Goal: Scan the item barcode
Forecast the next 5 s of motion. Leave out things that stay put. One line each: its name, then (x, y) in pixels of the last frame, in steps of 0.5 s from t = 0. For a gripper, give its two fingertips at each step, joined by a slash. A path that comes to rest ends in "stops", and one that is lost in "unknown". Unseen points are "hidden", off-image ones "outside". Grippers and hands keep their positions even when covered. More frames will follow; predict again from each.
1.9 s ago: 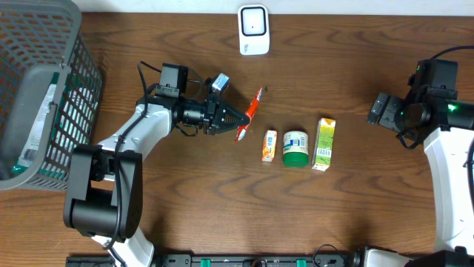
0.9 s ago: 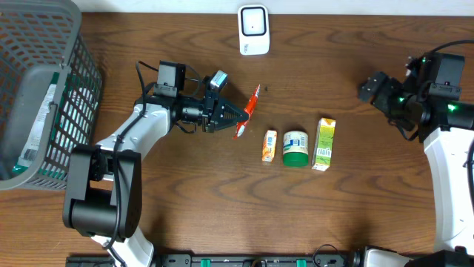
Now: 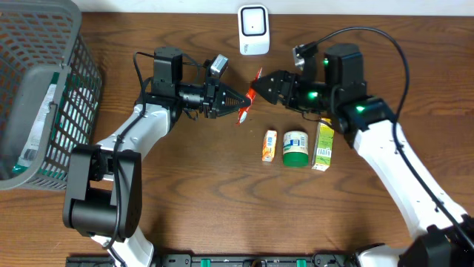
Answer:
red stick sachet: (250, 96) (249, 95) (250, 95) (256, 107) (254, 118) (252, 130) (251, 139) stops
robot's left gripper: (250, 103)/(250, 102) (250, 103)/(250, 102) (245, 96)/(245, 93) (210, 86)/(212, 81) (197, 99)/(202, 96) (182, 111)/(196, 109) (182, 118)/(195, 116) (148, 89)/(173, 85) (1, 90)/(32, 64) outside/(27, 87) (45, 120)/(69, 101)
robot's right gripper: (252, 85)/(268, 92) (244, 89)/(250, 92) (249, 91)/(249, 91) (250, 108)/(252, 108) (245, 121)/(247, 121) (234, 129)/(257, 128) (237, 107)/(269, 105) (320, 79)/(356, 90) (351, 76)/(385, 92) stops

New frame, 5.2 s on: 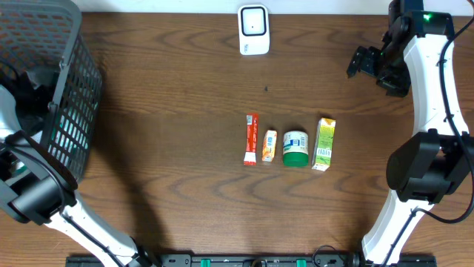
light teal wipes pouch: hidden hidden hidden (73, 119) hidden hidden hidden hidden hidden (64, 90) (57, 104)
green 3M glove package: (41, 125) (41, 125) (60, 118) (64, 118) (65, 118) (66, 117) (68, 116) (73, 116) (72, 109) (61, 102) (70, 125)
grey plastic basket: (44, 95) (44, 95) (52, 91) (53, 90) (53, 90) (53, 90) (54, 90) (57, 90) (60, 90) stops
robot's left gripper: (52, 122)/(75, 104) (67, 129)/(84, 113) (88, 110)/(89, 109) (38, 77)/(39, 76) (36, 96)/(58, 77) (75, 115)/(88, 104) (85, 109)/(90, 105) (92, 116)/(103, 107) (103, 111)/(104, 110) (48, 90)/(49, 90) outside

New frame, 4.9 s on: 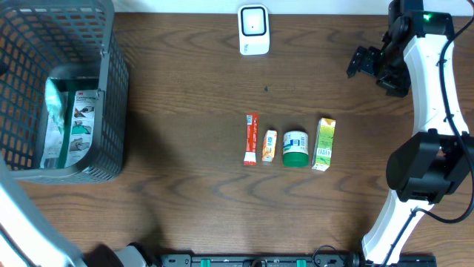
light teal wipes pouch: (54, 104) (70, 105) (70, 105) (70, 107) (52, 92) (73, 76) (166, 118) (187, 145) (182, 147) stops
robot's left gripper: outside outside/(10, 56) (48, 90)/(73, 73) (60, 109)/(85, 94) (66, 98)/(69, 96) (37, 60)/(43, 56) (184, 114)/(204, 113) (197, 117)/(199, 117) (196, 140)/(197, 140) (187, 115)/(203, 114) (173, 136)/(188, 135)

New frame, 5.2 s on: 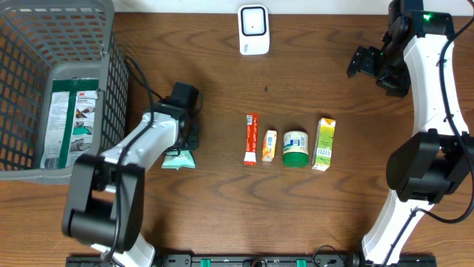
light teal wipes pouch: (179, 148) (183, 148) (183, 148) (182, 146) (176, 144) (176, 144) (176, 144) (176, 144) (176, 145) (174, 145) (221, 134)
robot's left gripper: (173, 144)/(187, 143) (179, 131)/(204, 129) (174, 138)/(181, 138) (176, 141)/(182, 141) (161, 141)/(167, 139) (163, 143)/(169, 142) (164, 144)/(170, 143) (161, 149)/(166, 147) (162, 149)/(165, 148) (165, 148)/(166, 147) (160, 110)/(171, 108)
robot's right gripper: (351, 76)/(385, 92) (351, 76)/(385, 92) (351, 69)/(385, 86) (304, 74)/(330, 85) (230, 99)/(258, 97) (198, 128)/(215, 124) (183, 142)/(199, 137) (176, 152)/(186, 149) (176, 150)/(186, 146) (182, 147)/(182, 147) (219, 120)/(219, 120)

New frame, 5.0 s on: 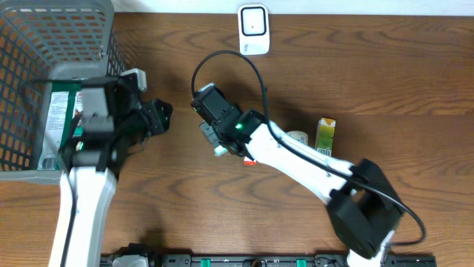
light teal wipes pouch: (221, 134) (227, 132) (227, 131) (227, 129) (227, 130) (227, 131) (228, 130) (230, 124) (233, 118) (230, 105) (228, 119)
robot's left gripper: (160, 110)/(171, 108) (152, 133)/(164, 130) (173, 137)/(185, 134) (191, 137)/(193, 137) (209, 137)/(210, 136) (203, 126)/(207, 125) (208, 134)/(211, 133) (209, 133)/(212, 132) (185, 110)/(197, 108) (158, 118)/(172, 115) (145, 119)/(159, 116)
robot's right gripper: (219, 120)/(219, 120) (226, 125)/(239, 114) (248, 112)/(262, 107) (229, 128)/(238, 123) (231, 127)/(231, 127) (225, 122)/(236, 114) (227, 131)/(235, 124) (227, 131)/(227, 131) (237, 110)/(237, 110) (231, 107)/(231, 107) (226, 126)/(228, 123)

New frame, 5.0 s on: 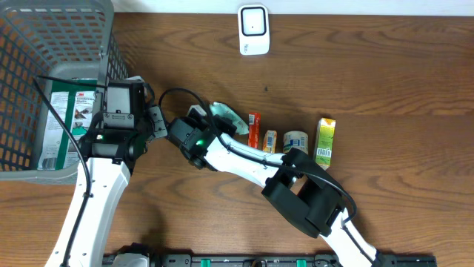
green 3M glove package: (69, 125) (69, 125) (69, 125) (69, 125) (69, 125) (69, 125) (50, 119) (68, 119) stops
robot's left gripper: (145, 119)/(159, 116) (143, 119)/(158, 115) (79, 53)/(109, 42) outside/(37, 66) (57, 119)/(92, 113) (77, 128)/(83, 127) (45, 90)/(46, 89) outside (9, 85)/(50, 68) (65, 110)/(99, 102) (61, 119)/(96, 111)
robot's right gripper: (226, 126)/(228, 123) (210, 133)/(223, 118) (282, 75)/(318, 71) (315, 73)/(349, 76) stops

